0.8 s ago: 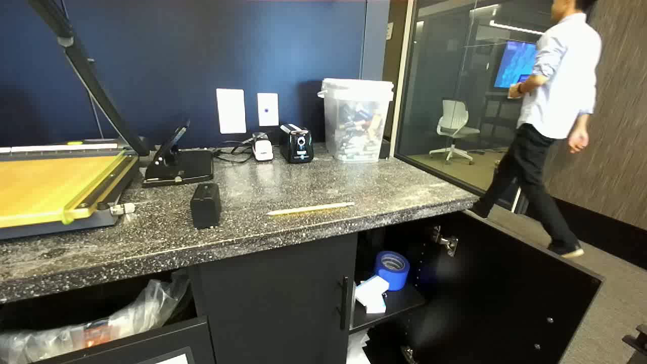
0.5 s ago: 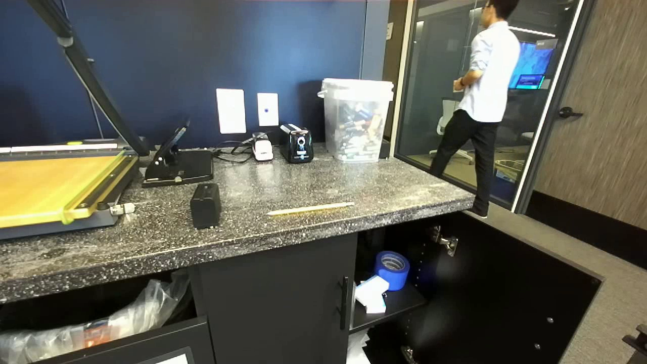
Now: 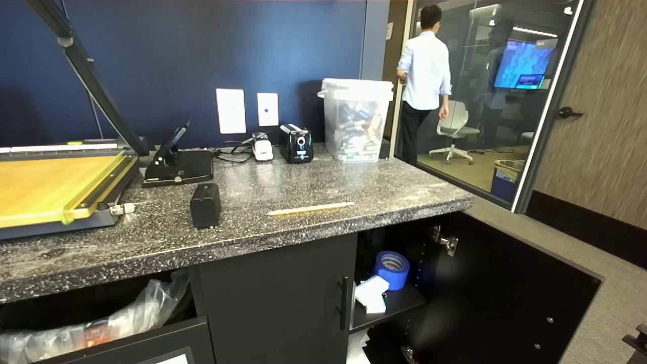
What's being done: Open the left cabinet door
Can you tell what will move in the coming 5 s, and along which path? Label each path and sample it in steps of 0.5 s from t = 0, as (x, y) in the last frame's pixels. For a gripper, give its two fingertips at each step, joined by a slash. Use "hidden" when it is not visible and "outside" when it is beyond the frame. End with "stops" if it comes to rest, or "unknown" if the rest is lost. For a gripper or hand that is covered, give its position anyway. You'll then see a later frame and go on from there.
gripper: outside outside outside outside/(625, 88) (561, 225)/(506, 237) (485, 289)/(435, 301) (414, 309)/(367, 315) (394, 326)/(351, 333) (385, 314)/(343, 320) (376, 293)/(336, 297) (363, 287)/(323, 291)

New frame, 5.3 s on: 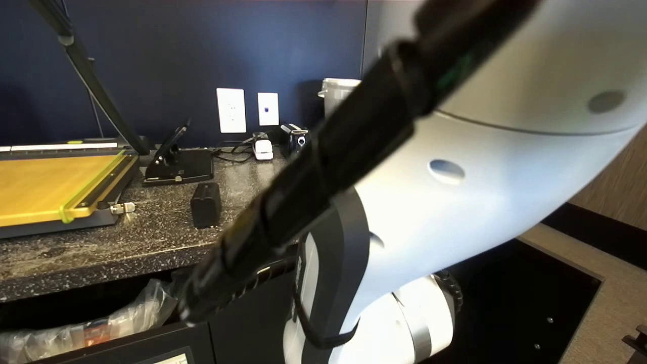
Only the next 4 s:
black cabinet door with bar handle: (277, 311) (277, 311) (277, 311) (277, 313) (281, 321) (283, 332) (282, 337) (282, 341) (281, 345)
gripper: (352, 285)/(324, 289) (347, 278)/(341, 278) (347, 278)/(341, 279) (349, 282)/(343, 283) (355, 304)/(348, 305) (357, 328)/(349, 328) (356, 341)/(348, 341) (368, 358)/(346, 361) outside

